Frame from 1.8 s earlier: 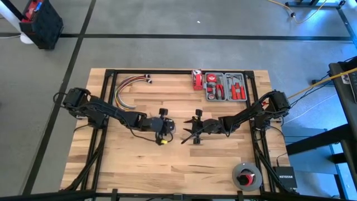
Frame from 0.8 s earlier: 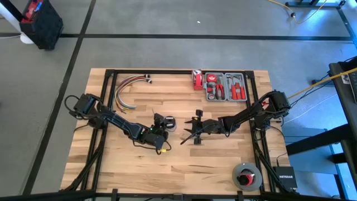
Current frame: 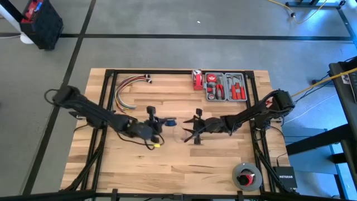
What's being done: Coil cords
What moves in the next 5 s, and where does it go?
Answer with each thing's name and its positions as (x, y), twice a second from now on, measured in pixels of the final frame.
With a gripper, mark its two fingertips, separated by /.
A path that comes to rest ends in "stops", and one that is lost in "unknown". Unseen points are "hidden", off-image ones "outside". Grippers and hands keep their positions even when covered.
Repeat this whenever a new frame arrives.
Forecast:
blue wire spool: (171, 122) (167, 113) (166, 117) (167, 118) (166, 119) (166, 120) (165, 120) (167, 120) (179, 120) (189, 119) (189, 119)
thin pale cord: (177, 133) (176, 123) (176, 125) (176, 126) (176, 125) (175, 126) (176, 126) (177, 126) (179, 126) (181, 127) (184, 128)
robot's left gripper: (167, 120)/(167, 120) (161, 112)/(161, 112) (160, 115)/(160, 115) (160, 115)/(160, 115) (160, 117)/(160, 117) (160, 117)/(160, 117) (160, 117)/(160, 117) (159, 118)/(159, 118) (158, 118)/(158, 118) (161, 117)/(161, 118) (174, 114)/(175, 119)
robot's right gripper: (183, 129)/(183, 123) (175, 120)/(177, 111) (176, 120)/(177, 113) (173, 120)/(174, 115) (180, 113)/(180, 113) (176, 121)/(177, 117) (173, 121)/(174, 116) (184, 121)/(184, 121) (193, 122)/(193, 122) (195, 126)/(196, 123) (200, 130)/(201, 125)

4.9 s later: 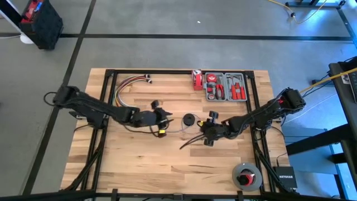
blue wire spool: (189, 119) (189, 119) (189, 119) (187, 119) (181, 119) (177, 117) (178, 110) (179, 107) stops
thin pale cord: (184, 128) (185, 128) (187, 127) (189, 126) (189, 124) (188, 121) (185, 119) (183, 119) (183, 117) stops
robot's left gripper: (171, 114)/(173, 119) (188, 120)/(188, 124) (188, 120)/(186, 124) (188, 118)/(186, 121) (186, 119)/(186, 119) (173, 115)/(173, 115) (175, 108)/(175, 108) (176, 104)/(176, 104) stops
robot's right gripper: (201, 130)/(202, 125) (200, 131)/(201, 126) (200, 132)/(201, 127) (199, 132)/(201, 127) (200, 133)/(201, 128) (196, 130)/(196, 124) (187, 123)/(188, 116) (181, 111)/(183, 105) (182, 107)/(183, 104) (179, 105)/(180, 101) (171, 109)/(172, 102)

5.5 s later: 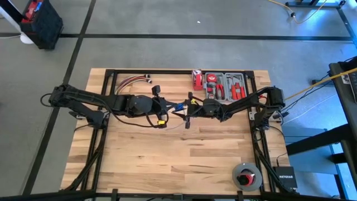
blue wire spool: (179, 107) (181, 105) (181, 105) (179, 108) (179, 108) (184, 100) (171, 106) (170, 103) (161, 101) (152, 99) (143, 97)
thin pale cord: (181, 116) (181, 116) (182, 117) (184, 117) (184, 119) (174, 123) (186, 122) (180, 120) (185, 119) (190, 117) (195, 116)
robot's left gripper: (176, 104)/(176, 104) (178, 102)/(178, 102) (178, 102)/(178, 102) (176, 102)/(176, 103) (175, 107)/(175, 107) (179, 98)/(180, 99) (169, 103)/(169, 103) (164, 101)/(165, 102) (161, 76)/(161, 77) (148, 80)/(148, 81) (143, 94)/(143, 94)
robot's right gripper: (171, 113)/(172, 106) (168, 115)/(170, 109) (166, 113)/(168, 108) (169, 120)/(169, 119) (184, 124)/(184, 124) (168, 142)/(168, 142) (195, 129)/(195, 128) (190, 132)/(190, 132) (174, 151)/(174, 150) (208, 135)/(208, 135) (225, 118)/(225, 118)

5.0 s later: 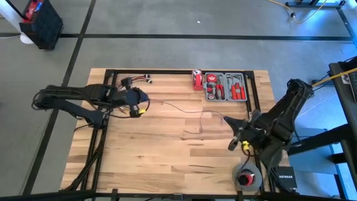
blue wire spool: (143, 97) (149, 99) (155, 102) (159, 101) (162, 100) (161, 97) (157, 101) (158, 99) (160, 85) (147, 96) (148, 84)
thin pale cord: (195, 116) (187, 122) (179, 128) (185, 129) (190, 129) (188, 129) (189, 123) (187, 127) (176, 132) (184, 128) (184, 132)
robot's left gripper: (143, 94)/(143, 94) (146, 96)/(146, 97) (151, 98)/(151, 98) (159, 97)/(159, 97) (159, 96)/(159, 97) (159, 96)/(159, 96) (155, 97)/(155, 97) (155, 95)/(155, 95) (158, 80)/(158, 81) (146, 91)/(146, 92) (142, 85)/(142, 85)
robot's right gripper: (225, 118)/(225, 118) (208, 124)/(210, 119) (194, 131)/(195, 122) (165, 118)/(167, 109) (158, 110)/(160, 105) (158, 113)/(158, 112) (175, 108)/(175, 108) (173, 124)/(173, 124) (158, 142)/(158, 142) (187, 120)/(187, 120) (183, 125)/(183, 125)

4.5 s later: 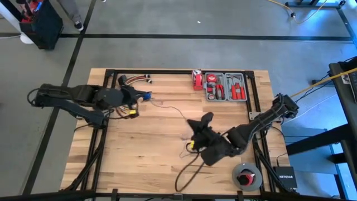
blue wire spool: (147, 96) (148, 84) (150, 76) (149, 83) (148, 96) (152, 101) (155, 100) (155, 100) (154, 101) (154, 101) (157, 97)
thin pale cord: (184, 128) (184, 132) (183, 135) (189, 133) (195, 131) (194, 138) stops
robot's left gripper: (146, 91)/(146, 92) (142, 85)/(142, 85) (149, 68)/(150, 68) (146, 79)/(146, 79) (146, 92)/(146, 93) (150, 97)/(150, 98) (153, 96)/(153, 97) stops
robot's right gripper: (187, 120)/(187, 120) (183, 125)/(183, 125) (170, 157)/(170, 157) (191, 139)/(191, 139) (201, 122)/(202, 119) (189, 119)/(192, 111) (168, 119)/(169, 112) (159, 123)/(159, 116) (161, 123)/(161, 119) (159, 121)/(160, 115) (158, 120)/(158, 120)

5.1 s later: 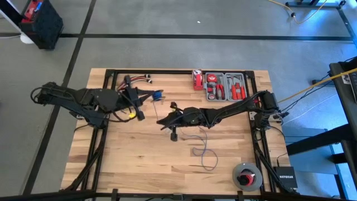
blue wire spool: (158, 95) (153, 90) (160, 94) (151, 93) (155, 77) (154, 75) (150, 88) (150, 63) (141, 69) (139, 92) (143, 100)
thin pale cord: (192, 138) (192, 137) (194, 136) (196, 124) (188, 133) (191, 128) (200, 120) (190, 129) (191, 129) (195, 126) (196, 128)
robot's left gripper: (154, 91)/(154, 92) (150, 82)/(150, 82) (159, 90)/(160, 90) (149, 89)/(149, 89) (149, 72)/(149, 72) (153, 71)/(153, 71) (147, 84)/(147, 84) (145, 60)/(145, 60) (143, 59)/(143, 59) (141, 91)/(141, 91) (152, 93)/(152, 93)
robot's right gripper: (157, 124)/(157, 123) (161, 129)/(161, 129) (157, 113)/(157, 113) (192, 99)/(192, 99) (166, 133)/(166, 133) (174, 129)/(174, 129) (210, 102)/(210, 102) (180, 141)/(180, 141) (188, 151)/(188, 151) (213, 116)/(213, 116) (205, 116)/(205, 116)

